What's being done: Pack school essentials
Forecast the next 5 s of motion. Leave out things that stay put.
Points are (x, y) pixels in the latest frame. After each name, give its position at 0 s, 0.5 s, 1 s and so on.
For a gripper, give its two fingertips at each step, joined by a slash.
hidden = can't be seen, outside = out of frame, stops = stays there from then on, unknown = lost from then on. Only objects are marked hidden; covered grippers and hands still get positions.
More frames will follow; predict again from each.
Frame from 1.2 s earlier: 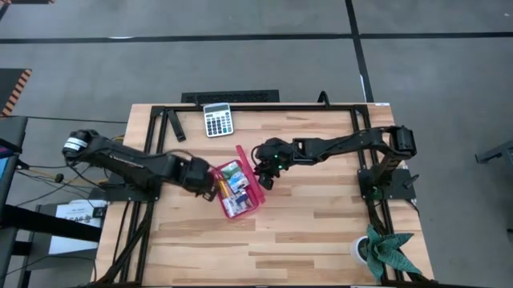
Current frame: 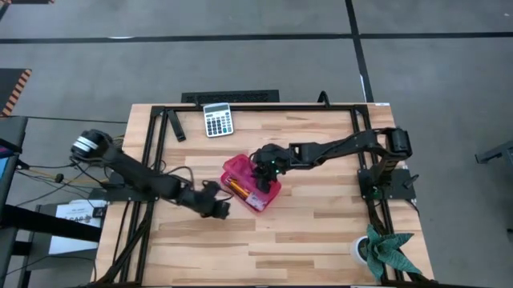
pink plastic pencil box: (251, 184) (250, 187) (255, 188) (263, 189) stops
robot's left gripper: (229, 214)/(229, 214) (221, 200)/(221, 200) (221, 170)/(221, 170) (236, 176)/(236, 176) (239, 194)/(239, 194) (237, 200)/(237, 200) (221, 176)/(221, 176) (177, 149)/(177, 149) (182, 160)/(182, 160) (184, 162)/(184, 162) (195, 166)/(195, 166)
robot's right gripper: (250, 177)/(252, 172) (253, 193)/(254, 188) (257, 184)/(259, 179) (280, 206)/(282, 201) (293, 198)/(295, 193) (291, 189)/(293, 184) (323, 162)/(325, 156) (343, 150)/(345, 145) (336, 159)/(335, 154) (336, 154)/(336, 150) (324, 162)/(325, 158)

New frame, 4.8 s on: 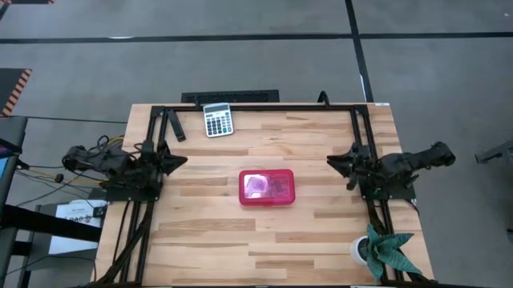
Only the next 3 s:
robot's left gripper: (188, 160)/(188, 160) (199, 175)/(199, 175) stops

